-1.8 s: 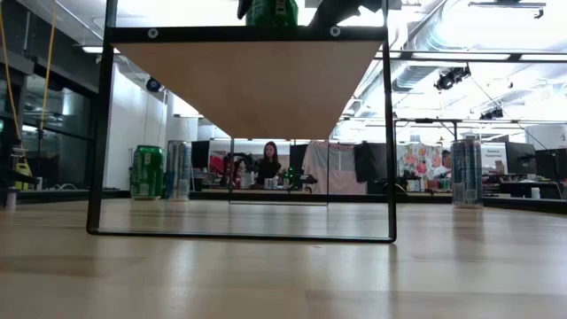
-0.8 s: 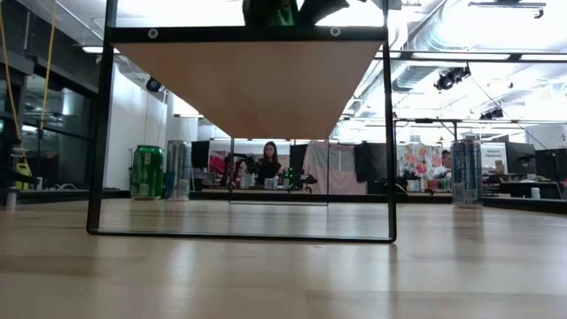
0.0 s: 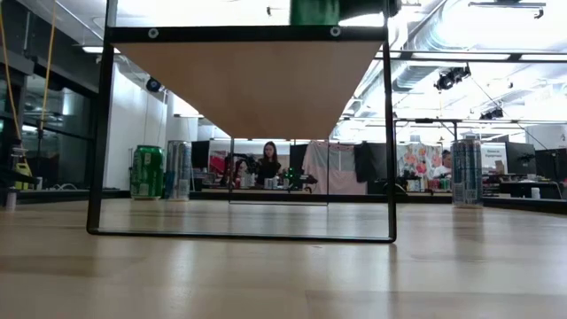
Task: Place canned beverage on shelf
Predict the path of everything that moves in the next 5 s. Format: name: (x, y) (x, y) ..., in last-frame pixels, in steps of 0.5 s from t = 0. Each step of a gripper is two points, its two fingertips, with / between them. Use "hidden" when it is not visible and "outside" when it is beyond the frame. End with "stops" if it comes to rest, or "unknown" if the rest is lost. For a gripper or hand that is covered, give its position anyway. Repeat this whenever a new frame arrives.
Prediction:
green soda can: (314, 16) (296, 29) (299, 33) stops
right gripper: (292, 11)/(324, 21) (283, 15)/(306, 27) (287, 23)/(308, 32) (288, 25)/(308, 33) (288, 23)/(308, 33) (287, 17)/(328, 33) (314, 3)/(348, 14) (365, 9)/(386, 13) (412, 20)/(423, 19) (423, 25)/(436, 31) (400, 47)/(414, 54)

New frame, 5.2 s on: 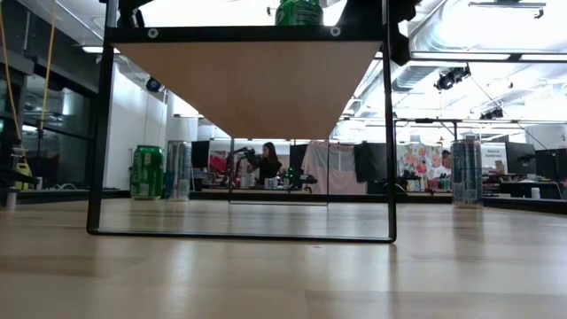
green soda can: (299, 35) (280, 42) (262, 48) (249, 53) (240, 54) (240, 54) (239, 54) (238, 55) (231, 56) stops
left gripper: (128, 37)/(145, 34) (128, 37)/(145, 34) (125, 38)/(143, 35) (124, 39)/(142, 37) (122, 41)/(141, 38) (122, 41)/(141, 38) (121, 41)/(140, 39) (121, 42)/(140, 40) (118, 52)/(139, 48) (119, 41)/(137, 36) (132, 30)/(147, 26)
right gripper: (388, 57)/(402, 65) (365, 58)/(382, 66) (325, 69)/(351, 81) (288, 60)/(320, 73) (266, 52)/(297, 65) (255, 47)/(286, 57) (255, 49)/(283, 57) (255, 51)/(280, 56) (251, 44)/(276, 49) outside outside

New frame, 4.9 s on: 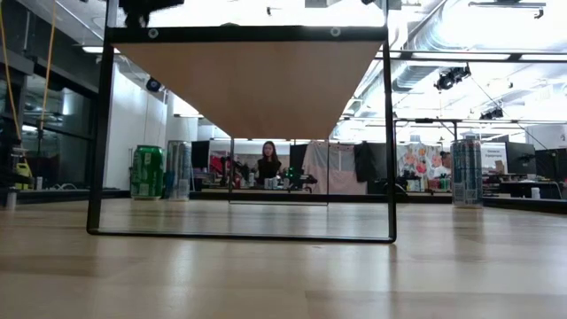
left gripper: (129, 32)/(146, 27) (144, 20)/(152, 20) (144, 26)/(152, 26) (146, 26)/(154, 26) (149, 31)/(157, 30) (151, 22)/(159, 22) (151, 23)/(159, 23) (149, 80)/(173, 78) (145, 124)/(178, 123) (138, 144)/(171, 144) (136, 151)/(168, 153)
right gripper: outside outside (435, 12)/(444, 12) (414, 24)/(422, 22) (413, 27)/(421, 26) (413, 27)/(421, 26) (413, 29)/(421, 27) (414, 31)/(422, 29) (415, 34)/(423, 32) (417, 39)/(425, 36) (418, 41)/(427, 38)

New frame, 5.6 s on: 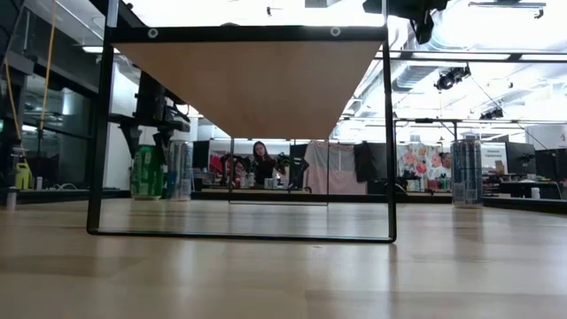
green soda can: (147, 173) (160, 114) hidden hidden hidden hidden (214, 2) (218, 7) stops
left gripper: (135, 160)/(165, 164) (146, 109)/(174, 101) (151, 49)/(183, 39) outside outside outside outside outside outside outside outside

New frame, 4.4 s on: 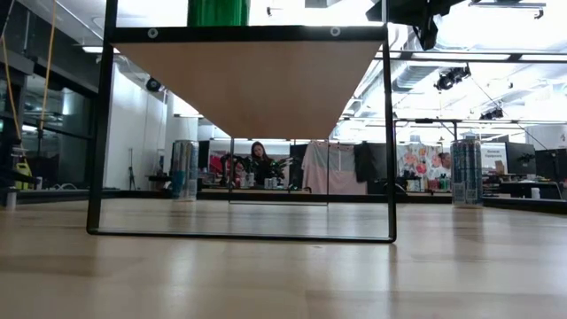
green soda can: (218, 8) (218, 8) (218, 8) (218, 8) (218, 8) (219, 8) (217, 8) (216, 7) (281, 5) (343, 5) (379, 3)
right gripper: (423, 51)/(432, 48) outside outside outside outside (208, 0)/(264, 20) (206, 0)/(264, 22) (203, 0)/(262, 22) outside outside outside

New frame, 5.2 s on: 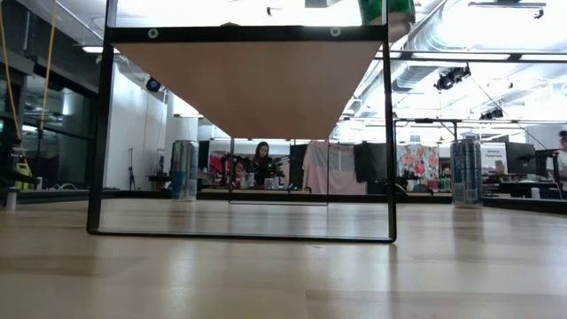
green soda can: (385, 0) (328, 12) (299, 35) (299, 50) stops
right gripper: outside (310, 0)/(347, 3) (285, 23)/(321, 34) (280, 35)/(322, 43) (280, 37)/(324, 43) (279, 37)/(323, 43) (275, 37)/(327, 43) (283, 29)/(324, 37) (295, 21)/(323, 26) (307, 13)/(323, 15) (307, 21)/(317, 24)

